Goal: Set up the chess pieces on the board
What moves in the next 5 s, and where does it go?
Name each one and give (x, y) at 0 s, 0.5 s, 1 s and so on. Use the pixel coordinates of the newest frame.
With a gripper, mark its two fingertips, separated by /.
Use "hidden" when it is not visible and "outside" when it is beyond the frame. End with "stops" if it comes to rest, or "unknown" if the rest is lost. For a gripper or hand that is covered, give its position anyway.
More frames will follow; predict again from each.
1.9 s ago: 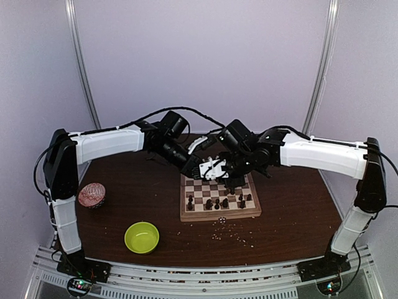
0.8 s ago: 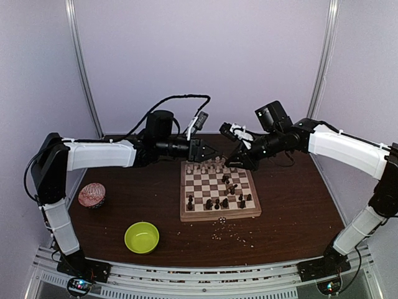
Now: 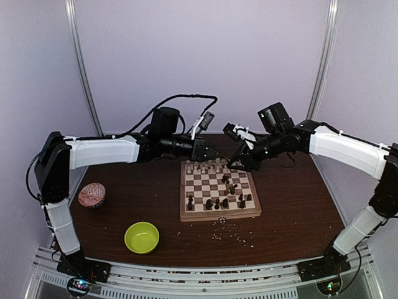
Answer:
tall dark chess piece: (226, 159) (232, 185) (231, 208) (228, 200) (208, 194) (186, 194) (185, 193) (186, 194) (199, 193) (211, 193) (220, 193)
dark brown chess piece: (225, 203) (225, 203) (225, 203) (225, 203) (225, 203) (225, 203) (225, 203) (225, 203) (228, 204) (231, 206) (238, 220)
left gripper: (223, 156)/(222, 158) (232, 180)/(230, 183) (233, 205)/(229, 205) (229, 197)/(226, 198) (210, 191)/(207, 192) (188, 191)/(185, 192) (188, 190)/(184, 191) (189, 191)/(185, 192) (201, 190)/(197, 191) (213, 189)/(209, 191) (223, 190)/(219, 191)
right gripper: (228, 163)/(229, 168) (263, 172)/(264, 175) (265, 171)/(266, 174) (265, 171)/(267, 174) (254, 177)/(257, 180) (230, 190)/(234, 193) (224, 197)/(228, 200) (223, 201)/(228, 202) (229, 201)/(233, 201) (234, 199)/(238, 199) (243, 182)/(246, 185)

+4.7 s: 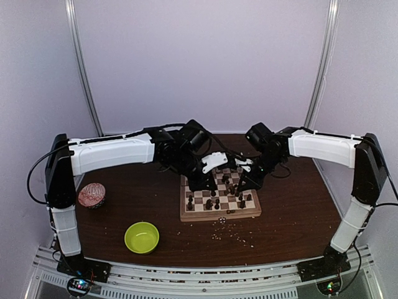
tall dark chess piece: (213, 192) (227, 194) (227, 203) stops
dark brown chess piece: (231, 212) (244, 227) (258, 228) (262, 217) stops
dark chess bishop: (233, 190) hidden hidden hidden hidden hidden (231, 197) (232, 201) stops
left gripper: (216, 188)/(212, 190) (229, 191)/(225, 193) (230, 200)/(225, 201) (228, 201)/(223, 202) (229, 201)/(222, 202) (203, 177)/(199, 180) (188, 160)/(185, 163) stops
right gripper: (236, 190)/(239, 192) (249, 176)/(251, 178) (256, 171)/(258, 173) (256, 171)/(258, 173) (256, 171)/(258, 173) (242, 181)/(245, 183) (230, 194)/(234, 196) (232, 198)/(235, 199) (232, 199)/(237, 201) (232, 198)/(237, 201) (247, 206)/(252, 208)

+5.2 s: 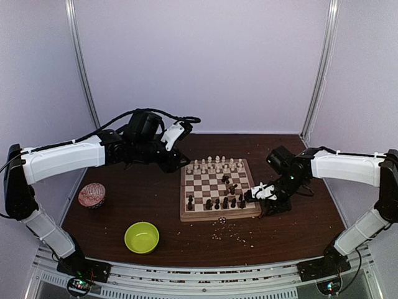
dark brown chess piece: (261, 215) (261, 215) (261, 215) (261, 215) (261, 215) (261, 216) (253, 206) (236, 185) stops
left gripper: (190, 161)/(188, 164) (191, 161)/(188, 164) (191, 161)/(189, 164) (192, 162)/(190, 165) (192, 163)/(190, 166) (193, 166)/(190, 169) (199, 170)/(197, 174) (213, 174)/(214, 181) (224, 175)/(225, 184) (232, 178)/(230, 185) (234, 181)/(232, 184)
right gripper: (261, 212)/(265, 216) (260, 216)/(265, 219) (259, 216)/(264, 220) (259, 216)/(263, 219) (260, 216)/(263, 219) (260, 216)/(263, 219) (254, 207)/(256, 209) (239, 185)/(241, 188) (234, 182)/(235, 185) stops

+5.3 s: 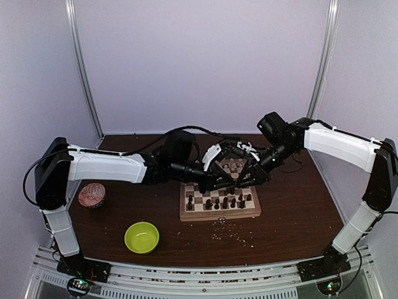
dark brown chess piece: (234, 185) hidden hidden hidden hidden hidden hidden hidden (195, 197) stops
left gripper: (235, 182)/(233, 185) (212, 183)/(209, 186) (200, 192)/(196, 194) (201, 196)/(197, 198) (203, 200)/(198, 202) (200, 199)/(196, 201) (194, 196)/(190, 198) stops
right gripper: (236, 182)/(238, 187) (246, 188)/(247, 192) (249, 190)/(251, 194) (249, 191)/(251, 194) (249, 191)/(251, 194) (249, 190)/(251, 194) (248, 189)/(250, 193) (248, 190)/(250, 193) (247, 191)/(249, 195) (244, 187)/(246, 190) (238, 181)/(240, 185)

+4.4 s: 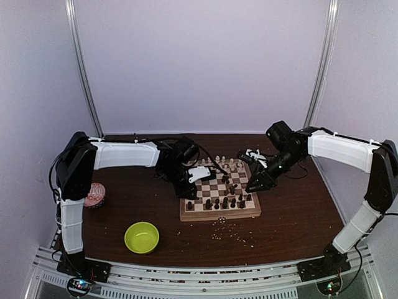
dark brown chess piece: (195, 198) (194, 197) (194, 195) (198, 189) (201, 183) (200, 185) (202, 194) (208, 204) stops
dark chess pawn: hidden hidden hidden hidden hidden hidden (204, 183) (210, 181) (215, 176) (201, 186) (192, 194)
left gripper: (196, 197)/(192, 199) (195, 197)/(191, 200) (195, 196)/(191, 199) (199, 189)/(196, 192) (203, 182)/(201, 185) (204, 182)/(201, 186) (202, 184)/(200, 189) (198, 185)/(195, 189) (186, 179)/(183, 183) (173, 171)/(171, 175) (167, 168)/(165, 172)
right gripper: (246, 188)/(248, 192) (240, 183)/(242, 186) (232, 178)/(234, 182) (218, 178)/(220, 182) (204, 178)/(206, 182) (202, 178)/(204, 181) (203, 180)/(205, 183) (209, 179)/(211, 181) (214, 175)/(217, 177) (200, 185)/(203, 187) (191, 193)/(194, 195)

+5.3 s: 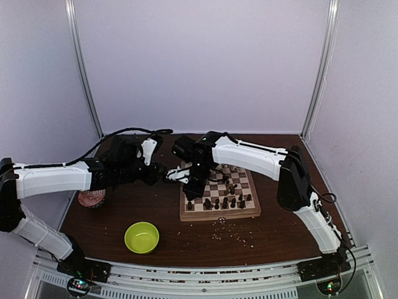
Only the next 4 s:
dark chess pawn: (224, 179) (224, 179) (224, 179) (224, 179) (224, 179) (216, 185) (206, 192) (203, 195) (203, 197)
dark chess pawn: (227, 181) (227, 181) (227, 181) (227, 181) (227, 181) (220, 186) (210, 192) (207, 189) (215, 180)
left gripper: (167, 168)/(164, 172) (167, 168)/(164, 172) (178, 159)/(176, 163) (190, 163)/(187, 167) (195, 166)/(193, 171) (189, 166)/(187, 170) (182, 165)/(179, 169) (184, 174)/(182, 179) (195, 183)/(192, 188)
right gripper: (188, 197)/(192, 198) (188, 198)/(193, 199) (218, 171)/(222, 173) (221, 171)/(225, 173) (221, 177)/(226, 178) (215, 184)/(219, 185) (206, 192)/(210, 193) (205, 187)/(209, 188) (214, 178)/(217, 179)

